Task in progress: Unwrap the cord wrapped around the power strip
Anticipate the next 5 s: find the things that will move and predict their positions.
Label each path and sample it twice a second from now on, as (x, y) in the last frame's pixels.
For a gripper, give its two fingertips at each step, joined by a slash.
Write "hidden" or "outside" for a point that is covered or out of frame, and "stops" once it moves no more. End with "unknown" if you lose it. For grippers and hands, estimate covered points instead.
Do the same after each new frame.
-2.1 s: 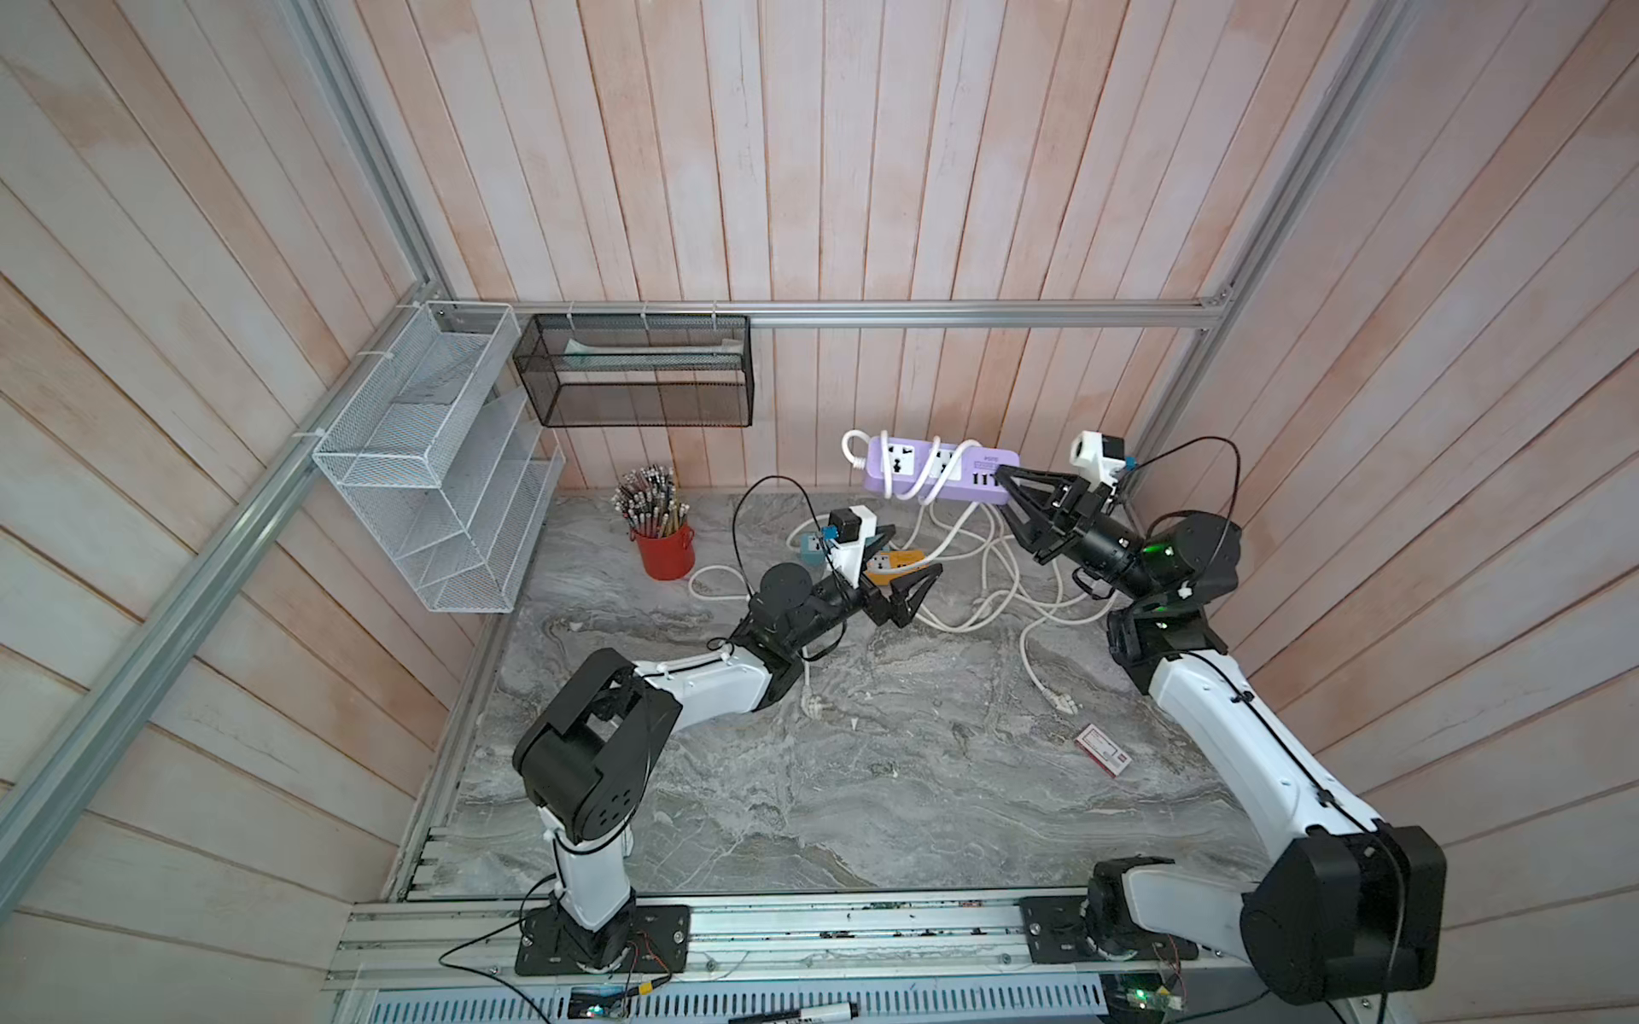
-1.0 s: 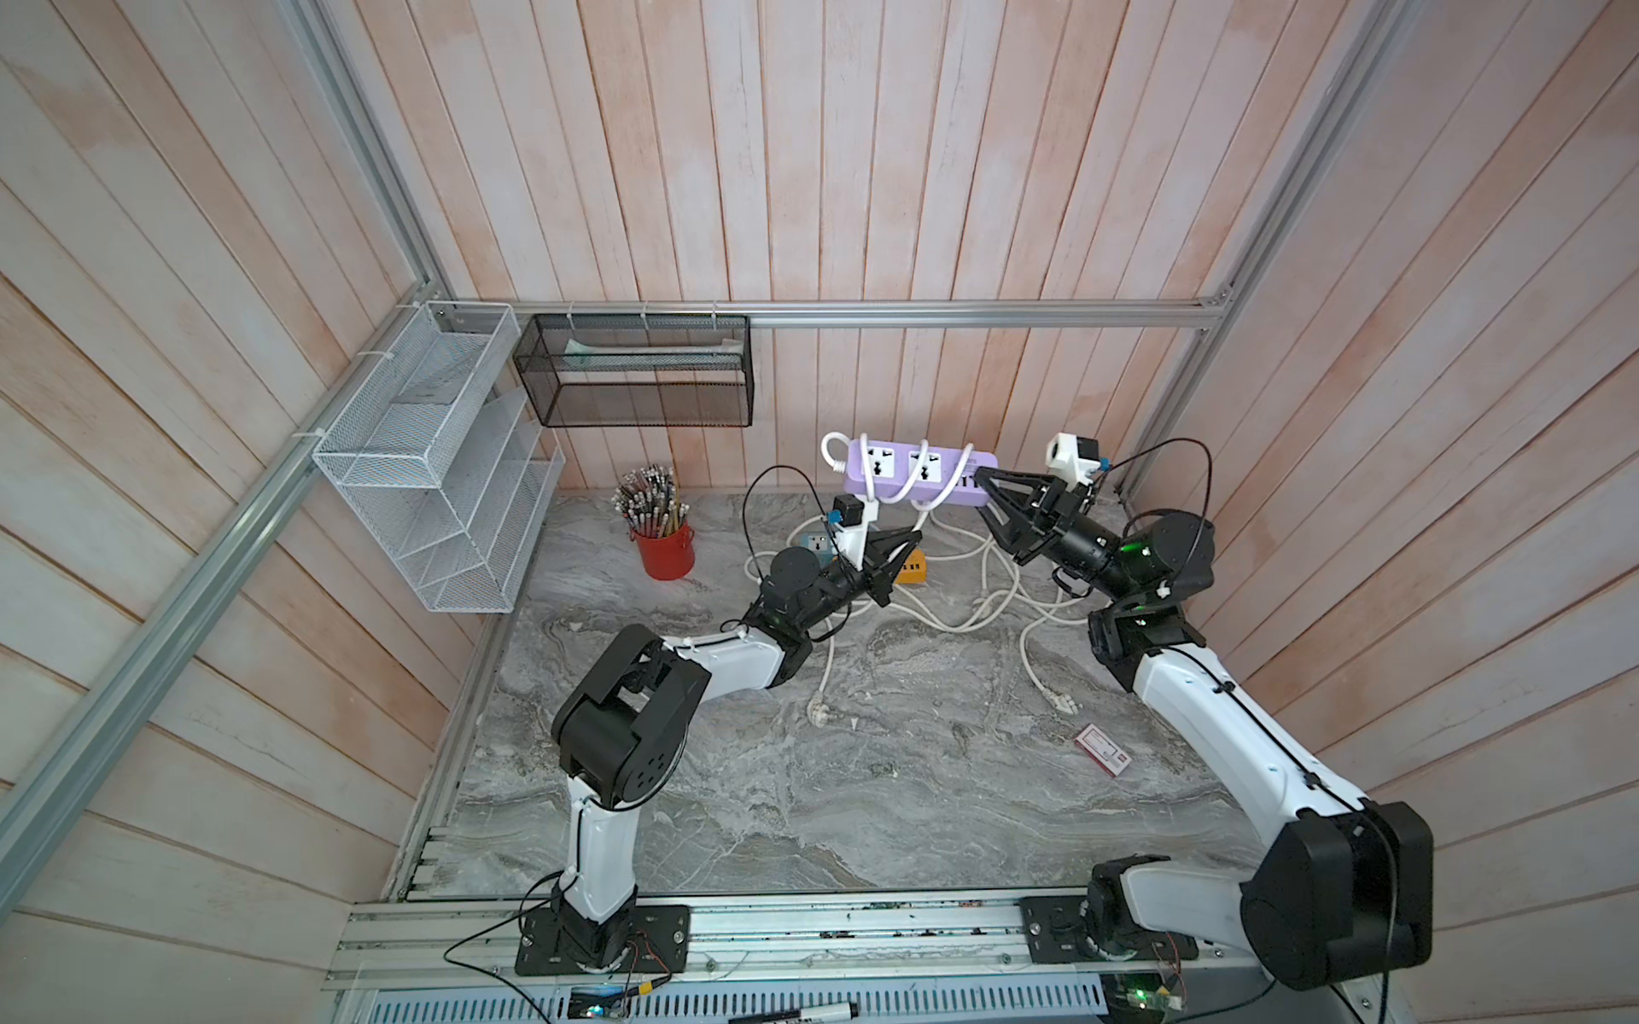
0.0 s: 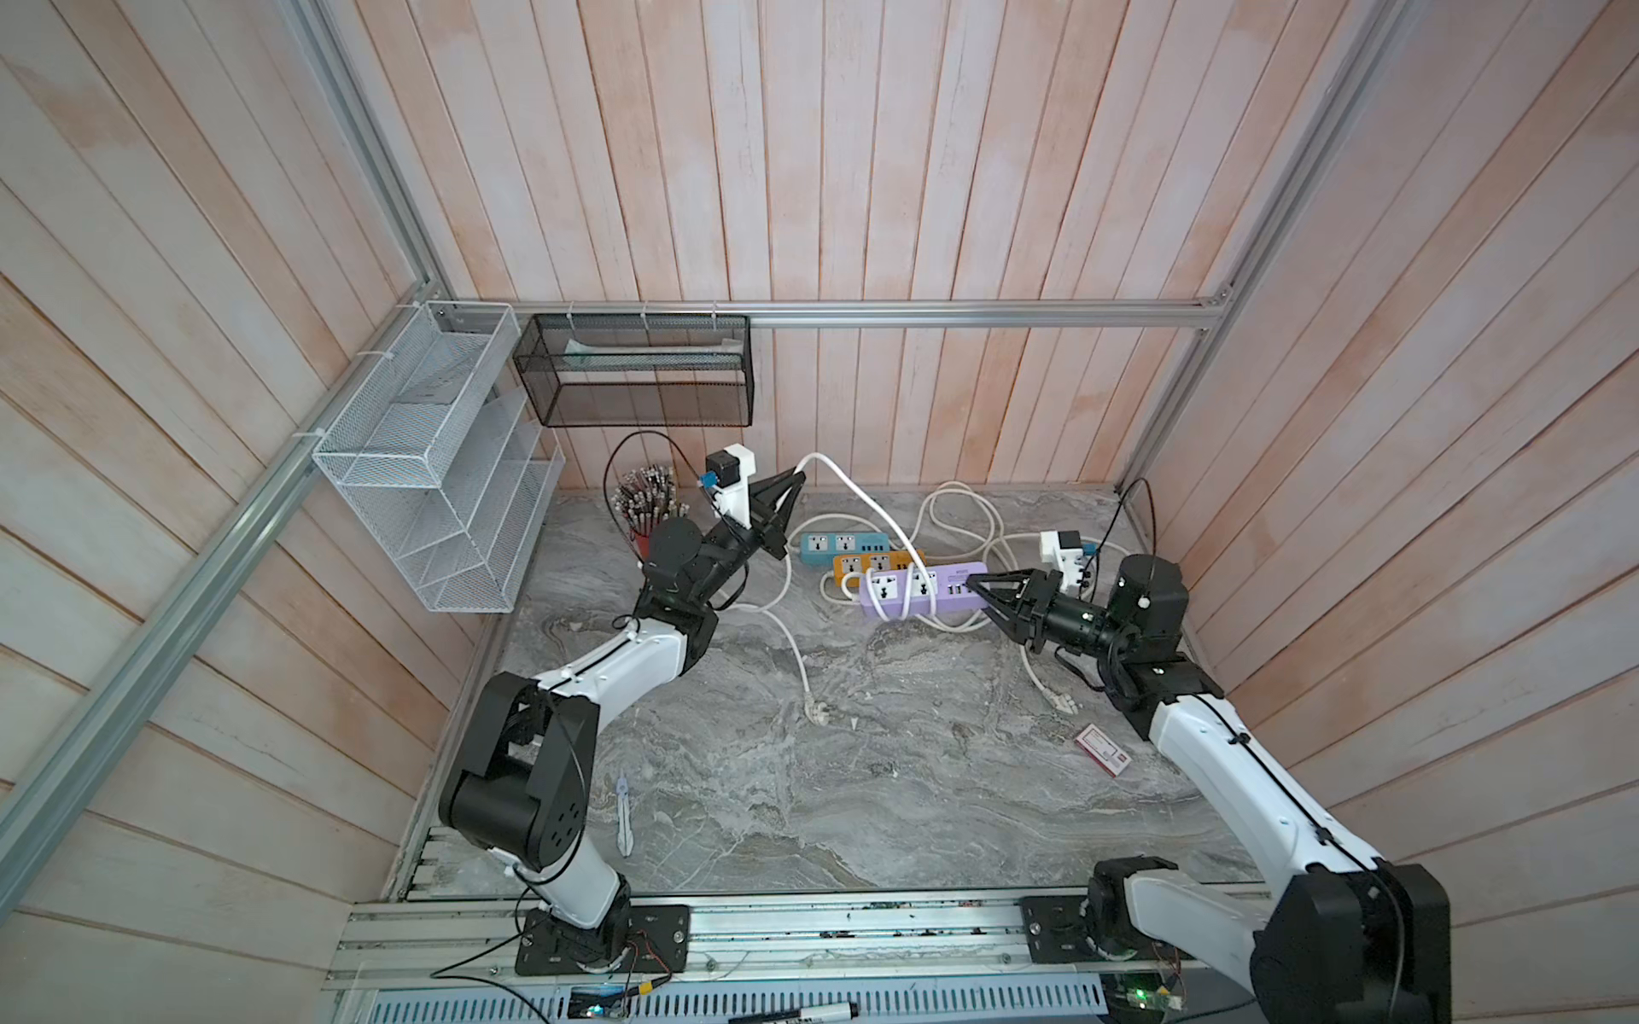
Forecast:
purple power strip: (922, 591) (935, 563) (953, 461) (946, 467) (927, 540) (914, 603) (930, 617) (981, 548) (1017, 447) (1048, 382) (1054, 370)
white cord of purple strip: (840, 568) (858, 576) (858, 548) (849, 529) (821, 551) (816, 570) (809, 561) (830, 586) (839, 562) (850, 547) (863, 558)
robot's left gripper: (801, 474)/(804, 476) (805, 543)/(808, 545) (827, 593)/(830, 595) (832, 565)/(835, 566) (787, 475)/(790, 476) (783, 460)/(787, 461) (770, 446)/(774, 447) (754, 550)/(758, 551) (755, 615)/(758, 615) (733, 624)/(776, 621) (736, 614)/(781, 616)
robot's right gripper: (970, 580)/(971, 592) (975, 558)/(976, 570) (996, 467)/(990, 478) (1003, 458)/(993, 467) (981, 537)/(975, 547) (959, 594)/(960, 605) (972, 602)/(977, 613) (1019, 541)/(1022, 553) (1064, 456)/(1058, 468) (1105, 380)/(1094, 392) (1104, 381)/(1095, 393)

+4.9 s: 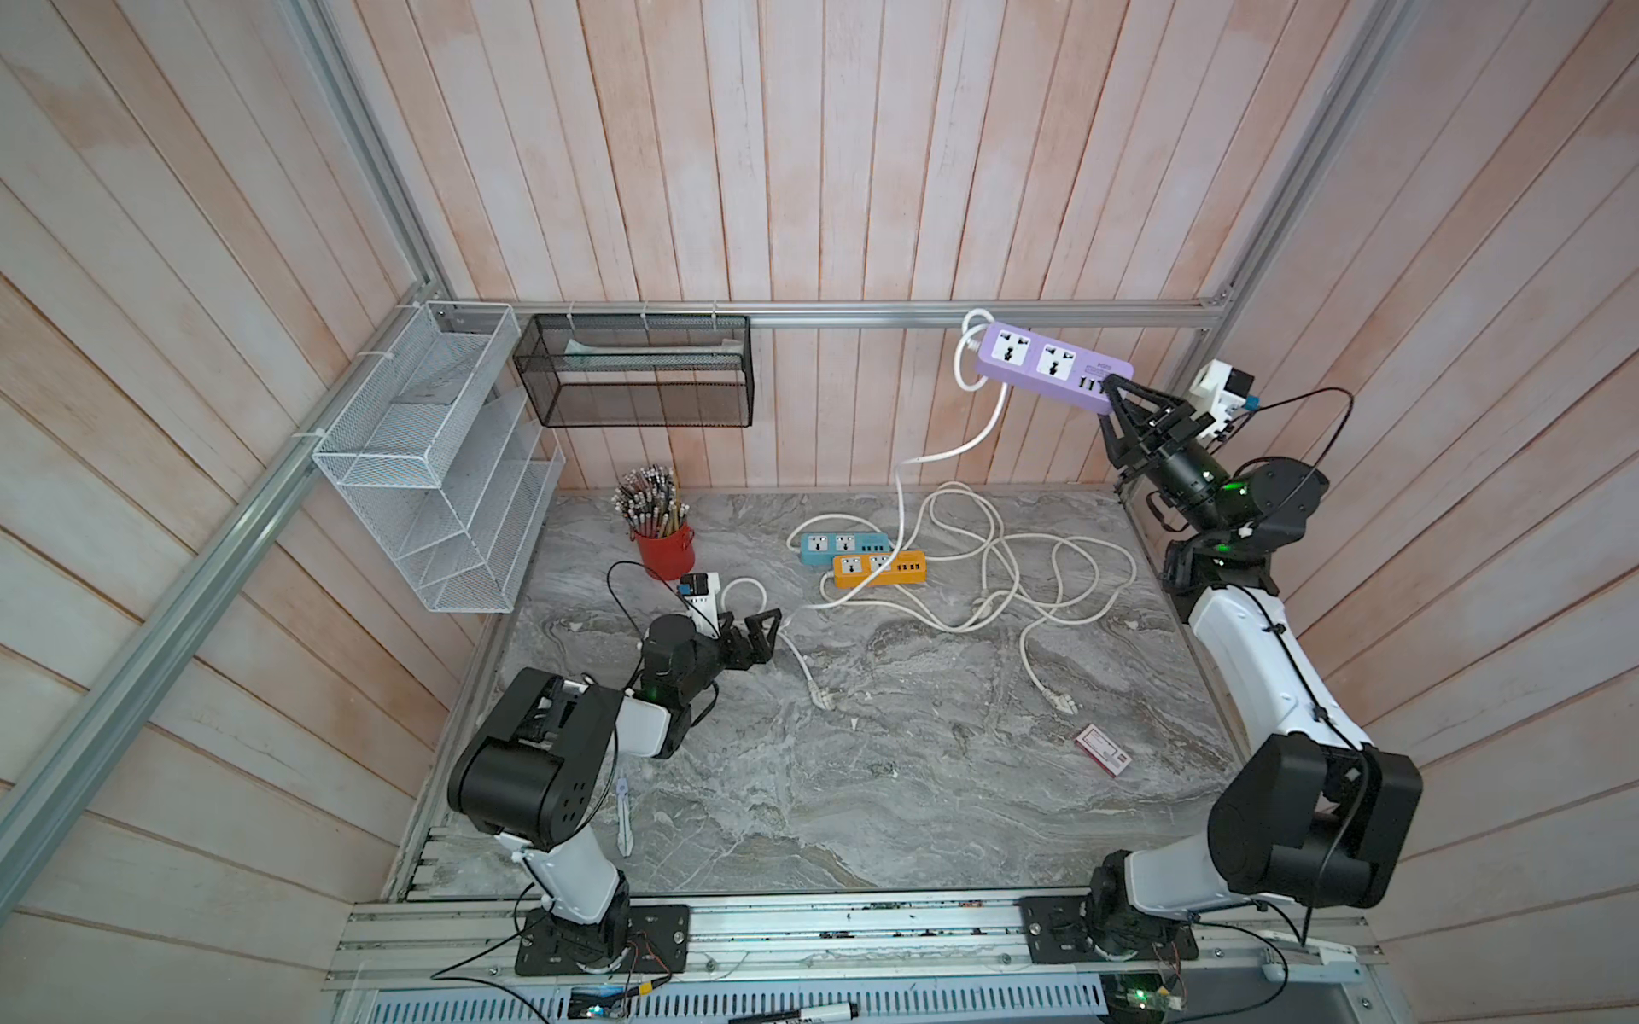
purple power strip: (1055, 369) (1038, 376) (956, 390) (924, 397) (916, 397) (907, 448) (906, 528) (956, 532) (976, 438) (958, 482) (943, 548)
white cord of purple strip: (863, 558) (859, 557) (833, 553) (822, 549) (820, 542) (803, 559) (783, 573) (804, 585) (813, 592) (792, 589) (772, 587)
robot's left gripper: (735, 615)/(780, 614) (747, 577)/(794, 591) (831, 487)/(878, 517) (848, 452)/(902, 489) (879, 475)/(882, 477) (812, 468)/(814, 470) (786, 416)/(789, 417) (816, 496)/(819, 498) (883, 596)/(886, 598) (873, 523)/(875, 524) (784, 437)/(787, 437)
robot's right gripper: (1106, 379)/(1096, 391) (1091, 385)/(1082, 396) (1005, 393)/(997, 404) (978, 400)/(970, 412) (969, 401)/(962, 413) (966, 432)/(955, 444) (952, 528)/(949, 540) (1000, 532)/(999, 544) (1039, 439)/(1027, 451) (1013, 458)/(999, 470) (975, 571)/(972, 583)

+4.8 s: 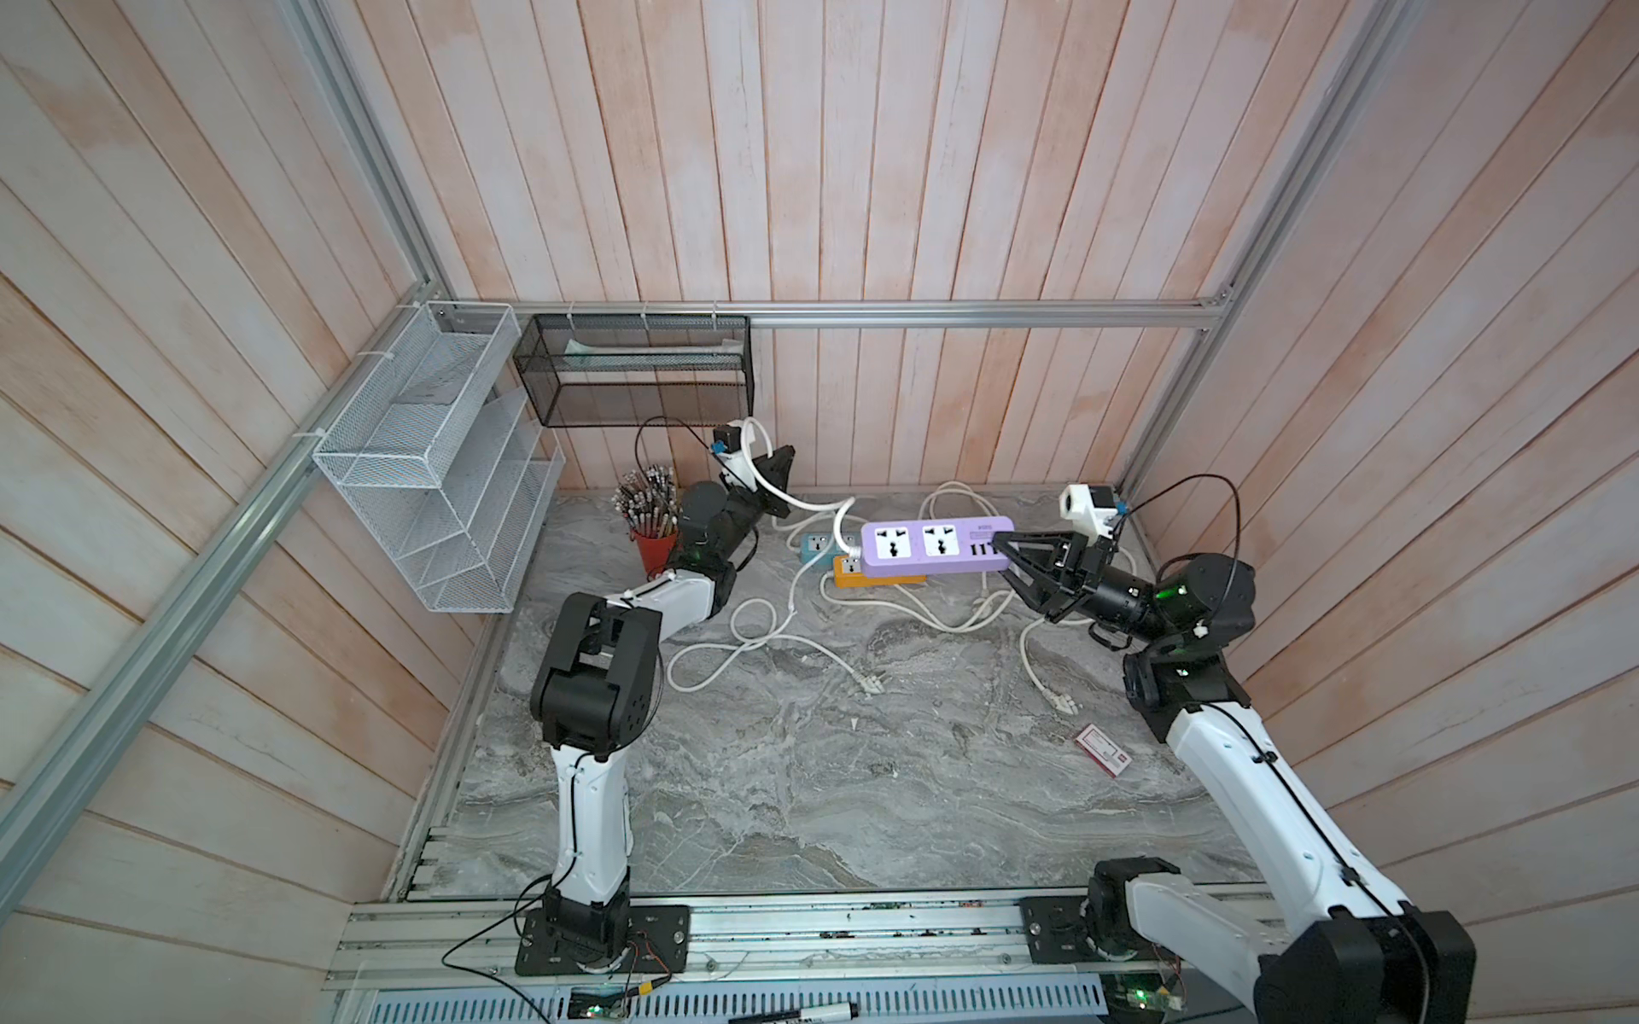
purple power strip: (937, 545) (955, 552) (973, 559) (991, 566) (1000, 527) (1022, 468) (1023, 484) (1014, 582) (995, 664) (976, 725) (968, 727)
white cord of purple strip: (771, 584) (774, 594) (778, 604) (781, 614) (770, 614) (779, 629) (795, 636) (795, 658) (791, 669) stops
robot's left gripper: (792, 449)/(794, 449) (784, 428)/(796, 431) (764, 457)/(813, 476) (735, 527)/(792, 538) (685, 499)/(746, 495) (731, 557)/(788, 570) (746, 536)/(799, 564) (671, 540)/(734, 545) (664, 541)/(726, 543) (690, 596)/(749, 595) (689, 663)/(747, 659)
robot's right gripper: (994, 538)/(986, 550) (967, 619)/(974, 631) (1016, 613)/(1023, 625) (1040, 559)/(1041, 573) (1054, 526)/(1050, 539) (1085, 462)/(1076, 475) (1075, 480)/(1070, 493) (1067, 577)/(1067, 590) (1026, 703)/(1028, 718) (1021, 723)/(1023, 740) (1031, 697)/(1045, 742)

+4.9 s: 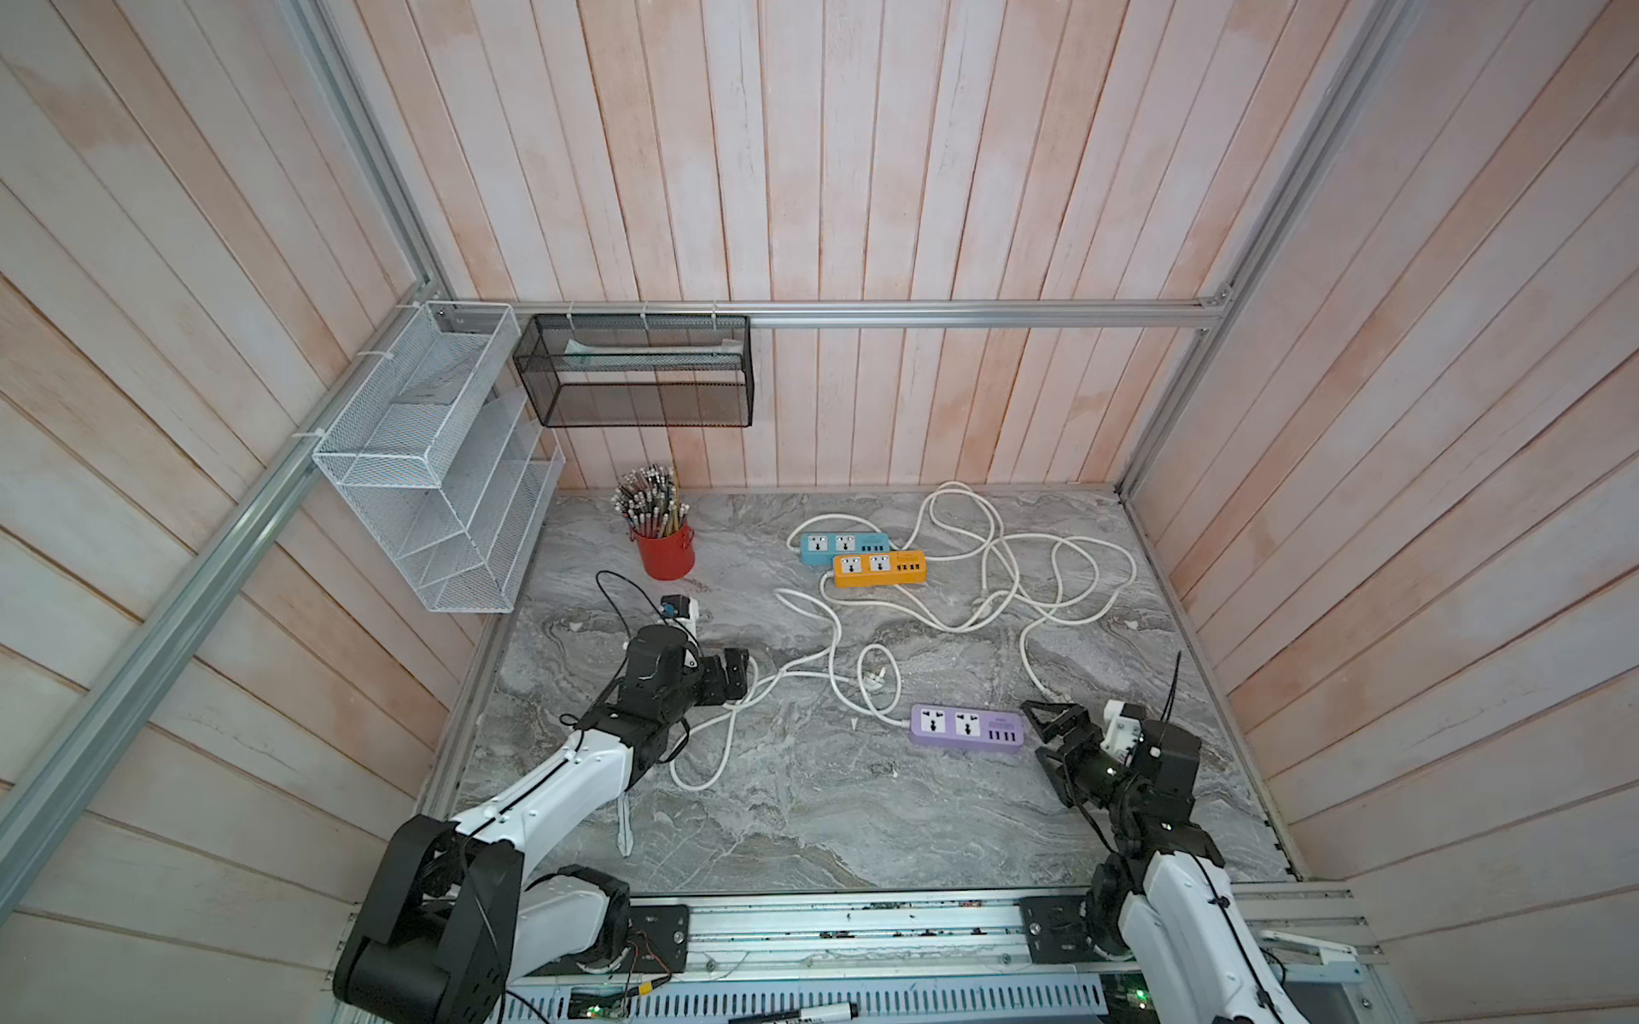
purple power strip: (968, 727) (968, 727) (948, 723) (913, 713) (891, 707) stops
white cord of purple strip: (789, 673) (789, 673) (774, 633) (754, 625) (751, 638) (763, 653) stops
robot's left gripper: (689, 659)/(748, 655) (724, 669)/(735, 669) (705, 594)/(708, 593) (654, 563)/(658, 562) (630, 583)/(669, 574) (610, 581)/(678, 563) (576, 594)/(643, 572) (563, 611)/(627, 590) (579, 627)/(641, 612) (608, 617)/(670, 615) (609, 616)/(671, 615)
robot's right gripper: (1027, 704)/(1039, 750) (1054, 646)/(1071, 685) (1053, 635)/(1069, 672) (1048, 628)/(1063, 664) (1022, 625)/(1039, 659) (1030, 588)/(1058, 617) (1064, 548)/(1117, 571) (1079, 599)/(1142, 617) (1068, 621)/(1130, 636) (1045, 615)/(1107, 620) (1041, 617)/(1103, 621)

